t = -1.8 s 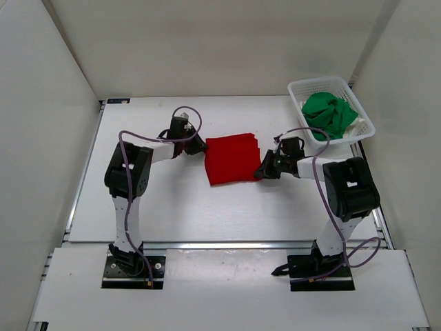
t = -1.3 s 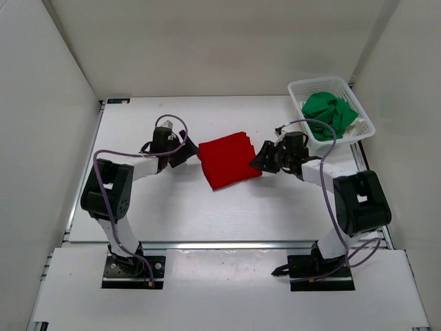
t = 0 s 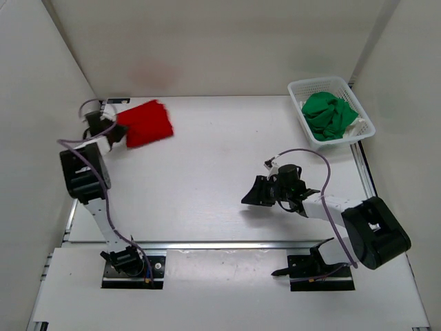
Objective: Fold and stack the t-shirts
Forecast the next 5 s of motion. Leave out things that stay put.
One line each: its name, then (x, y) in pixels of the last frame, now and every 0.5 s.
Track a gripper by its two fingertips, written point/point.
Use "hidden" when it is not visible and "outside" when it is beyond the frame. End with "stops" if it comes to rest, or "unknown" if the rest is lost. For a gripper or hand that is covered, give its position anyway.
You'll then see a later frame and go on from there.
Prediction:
red t-shirt: (145, 123) (113, 123) (114, 118) stops
green t-shirt: (328, 115) (328, 115) (328, 115) (328, 115) (328, 115) (328, 115) (328, 116) (313, 99) (284, 112) (248, 184) (243, 196)
robot's left gripper: (130, 128)/(130, 128) (118, 132)/(118, 132) (122, 127)/(125, 122) (142, 138)/(154, 126) (231, 198)/(234, 199) (212, 197)/(214, 198) (209, 201)/(217, 202) (216, 195)/(217, 195) (193, 178)/(195, 177) (176, 181)/(178, 180) (189, 204)/(194, 205)
robot's right gripper: (241, 201)/(248, 202) (235, 202)/(241, 202) (233, 201)/(240, 201) (236, 197)/(238, 197) (296, 118)/(299, 119) (321, 116)/(332, 122) (322, 113)/(326, 115) (329, 86)/(331, 87) (282, 58)/(284, 57) (254, 154)/(260, 158) (266, 191)/(275, 193)

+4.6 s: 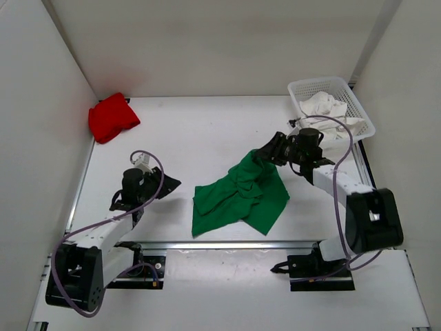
green t-shirt: (243, 197) (243, 195) (242, 195) (235, 173) (232, 166) (233, 165) (233, 165) (233, 166) (234, 167) (234, 165) (224, 156)
robot's left gripper: (178, 183)/(180, 182) (187, 208)/(193, 208) (195, 219)/(200, 219) (185, 179)/(185, 179) (164, 176)/(179, 167) (171, 188)/(180, 183) (173, 180)/(176, 178) (175, 181)/(175, 181) (180, 178)/(180, 178) (184, 182)/(184, 182) (150, 120)/(150, 120)
robot's right gripper: (254, 153)/(259, 156) (267, 192)/(277, 195) (272, 202)/(284, 205) (270, 180)/(271, 180) (266, 166)/(273, 168) (257, 184)/(264, 185) (259, 188)/(266, 189) (263, 203)/(273, 205) (265, 200)/(271, 201) (263, 199)/(265, 199) (296, 134)/(298, 134)

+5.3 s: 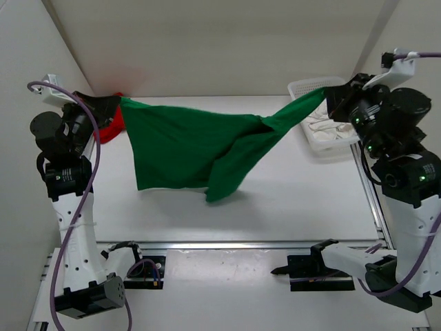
green t-shirt: (204, 143) (226, 166) (219, 97) (210, 112) (215, 152) (215, 151) (216, 144) stops
robot's left gripper: (119, 95)/(119, 95) (142, 115)/(142, 115) (115, 60)/(115, 60) (131, 135)/(131, 135) (140, 189)/(140, 189) (142, 185)/(142, 185) (141, 166)/(141, 166) (140, 160)/(140, 160) (138, 162)/(139, 160) (143, 183)/(146, 180) (149, 178)/(149, 178)
robot's right gripper: (324, 88)/(326, 88) (284, 80)/(286, 80) (311, 27)/(312, 28) (277, 154)/(279, 154) (277, 201)/(279, 201) (279, 193)/(281, 194) (276, 146)/(278, 147) (272, 124)/(273, 124) (272, 143)/(274, 144) (283, 169)/(289, 173) (284, 165)/(285, 166)

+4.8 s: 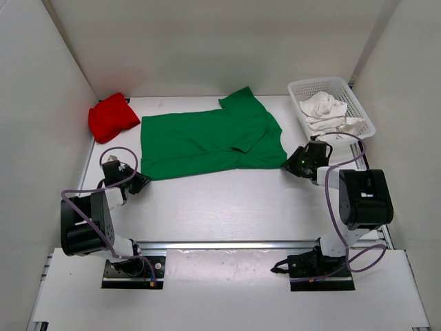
green t-shirt: (214, 139) (218, 148) (221, 157) (224, 165) stops
robot's left gripper: (147, 180)/(149, 178) (148, 176)/(148, 176) (145, 188)/(145, 188) (145, 205)/(151, 200) (178, 192)/(180, 192) (209, 195)/(212, 195) (212, 197)/(215, 197) (211, 199)/(214, 199) (212, 197)/(215, 197) (199, 201)/(202, 200) (199, 201)/(201, 200)
robot's right gripper: (282, 165)/(286, 167) (286, 165)/(287, 166) (295, 191)/(296, 192) (296, 198)/(303, 204) (270, 186)/(271, 186) (262, 184)/(263, 185) (258, 181)/(260, 181) (252, 137)/(253, 138) (259, 180)/(260, 180) (255, 175)/(256, 175) (245, 148)/(247, 148)

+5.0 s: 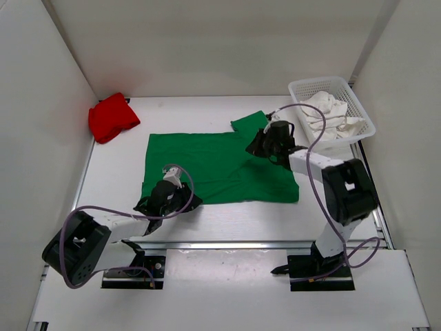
green t-shirt: (223, 165) (223, 165) (221, 174) (220, 180) stops
robot's left gripper: (199, 200)/(202, 200) (213, 196)/(215, 196) (210, 214)/(212, 215) (161, 151)/(162, 150) (139, 151)/(144, 146) (143, 150)/(146, 148) (144, 150)/(144, 150) (145, 151)/(145, 151) (145, 142)/(145, 142) (146, 145)/(146, 145) (146, 151)/(146, 151)
robot's right gripper: (246, 150)/(247, 150) (251, 184)/(252, 184) (258, 199)/(259, 199) (241, 161)/(245, 162) (230, 165)/(233, 165) (231, 165)/(234, 166) (242, 153)/(246, 154) (260, 122)/(265, 124) (253, 117)/(261, 118) (251, 122)/(252, 122) (259, 114)/(261, 114)

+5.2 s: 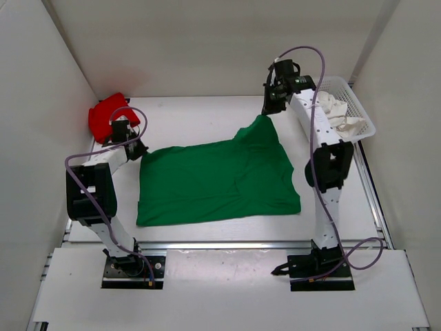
green t-shirt: (220, 179) (219, 187) (219, 192) (220, 194) stops
robot's left gripper: (146, 151)/(146, 151) (142, 155)/(142, 155) (139, 167)/(139, 167) (135, 190)/(139, 186) (166, 173)/(169, 172) (177, 185)/(180, 184) (174, 181)/(177, 180) (182, 186)/(185, 184) stops
robot's right gripper: (262, 114)/(264, 115) (275, 166)/(277, 166) (289, 173)/(290, 174) (288, 187)/(295, 191) (262, 166)/(264, 167) (251, 185)/(253, 185) (252, 206)/(253, 205) (259, 208)/(261, 207) (253, 206)/(256, 205) (243, 210)/(249, 208) (246, 209)/(247, 209)

